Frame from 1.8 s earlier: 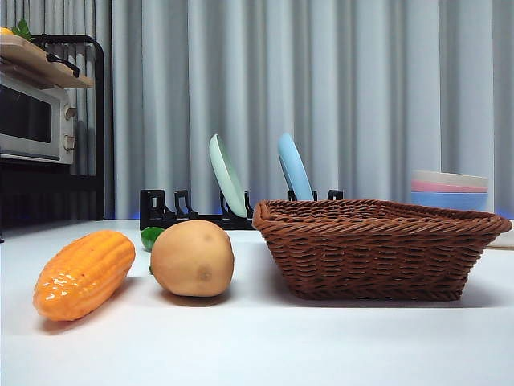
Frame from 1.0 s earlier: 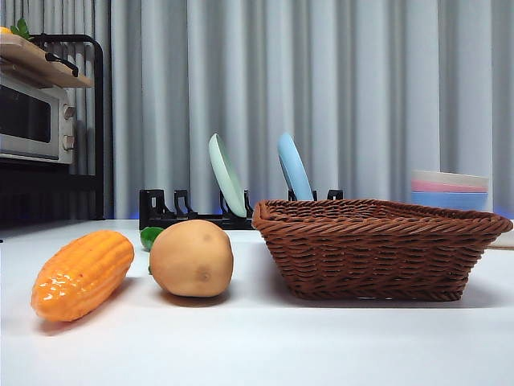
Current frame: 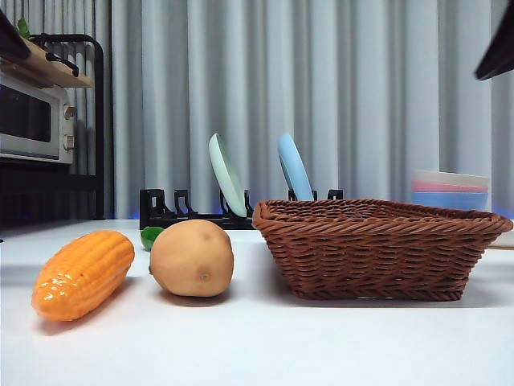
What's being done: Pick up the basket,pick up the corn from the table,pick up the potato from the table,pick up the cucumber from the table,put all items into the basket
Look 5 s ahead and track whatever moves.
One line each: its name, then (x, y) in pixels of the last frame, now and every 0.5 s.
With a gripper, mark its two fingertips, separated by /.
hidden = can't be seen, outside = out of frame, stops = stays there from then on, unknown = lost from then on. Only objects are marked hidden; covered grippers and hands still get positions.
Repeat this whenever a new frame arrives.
brown wicker basket: (381, 248) (381, 248) (381, 248) (382, 249) (390, 198) (400, 111) (405, 78) (406, 80) (393, 142) (303, 120) (284, 117)
green cucumber: (155, 248) (155, 248) (155, 248) (155, 248) (155, 248) (155, 248) (155, 248) (143, 248) (149, 63) (252, 67) hidden
left gripper: (0, 88)/(29, 56) (10, 92)/(45, 60) (18, 94)/(59, 63) (10, 99)/(64, 70) (70, 156)/(130, 131) (128, 223)/(182, 208) (139, 248)/(181, 237) (142, 249)/(160, 244) (153, 58)/(181, 53) (246, 71)/(273, 68) (249, 91)/(310, 82)
right gripper: (476, 78)/(512, 101) (441, 109)/(483, 131) (409, 154)/(453, 175) (406, 213)/(429, 223) (419, 164)/(427, 167) (437, 69)/(445, 73) (448, 34)/(456, 38) (451, 38)/(459, 42) (422, 103)/(430, 107) (349, 87)/(357, 92) (334, 84)/(342, 90)

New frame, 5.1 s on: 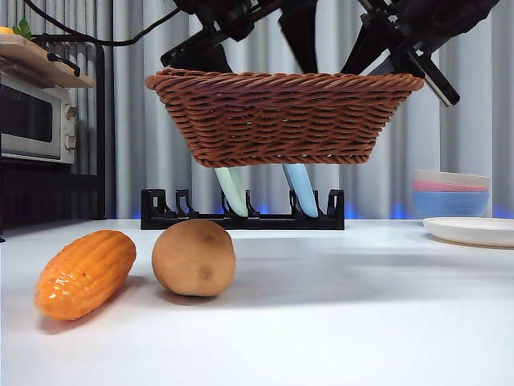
brown wicker basket: (284, 117) (339, 129) (355, 132) (359, 134) (355, 135) (324, 133) (292, 132) (305, 138) (358, 133) (384, 130) (385, 133)
orange corn cob: (84, 275) (84, 275) (84, 275) (84, 275) (71, 228) (129, 11) (249, 66) (274, 120) (327, 118) (353, 117) (354, 120)
tan potato: (193, 258) (193, 258) (193, 258) (193, 258) (193, 258) (193, 258) (193, 258) (193, 258) (193, 258) (186, 257) (163, 236)
left gripper: (245, 95)/(314, 85) outside (0, 205)/(112, 188) (43, 262)/(136, 242) (53, 286)/(112, 287) outside (233, 74)/(289, 49) (230, 92)/(308, 49) (158, 160)/(252, 130) (136, 241)/(234, 216) (133, 261)/(221, 245)
right gripper: (335, 84)/(343, 90) (382, 96)/(390, 101) (392, 100)/(400, 104) (393, 103)/(401, 107) (389, 103)/(397, 107) (361, 97)/(369, 101) (334, 91)/(342, 96) (344, 99)/(352, 104) (394, 98)/(402, 103) (418, 98)/(426, 102) (419, 100)/(427, 104)

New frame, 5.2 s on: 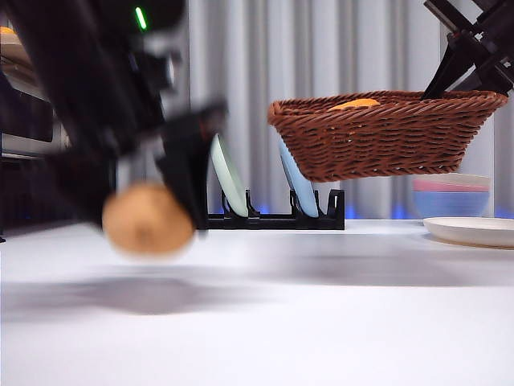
brown wicker basket: (386, 135) (310, 131) (304, 157) (264, 232) (256, 247) stops
orange corn cob: (355, 121) hidden (263, 143) (245, 219) (240, 233) stops
tan potato: (149, 220) (208, 13) (227, 115) (217, 212) (216, 224) stops
left gripper: (120, 241)/(202, 233) (187, 31)/(246, 14) (205, 107)/(275, 91) outside outside outside outside outside outside outside outside
right gripper: (420, 101)/(428, 105) (346, 91)/(354, 95) (336, 110)/(345, 115) (317, 190)/(325, 194) (326, 181)/(363, 205) (365, 78)/(410, 110) outside outside outside outside outside

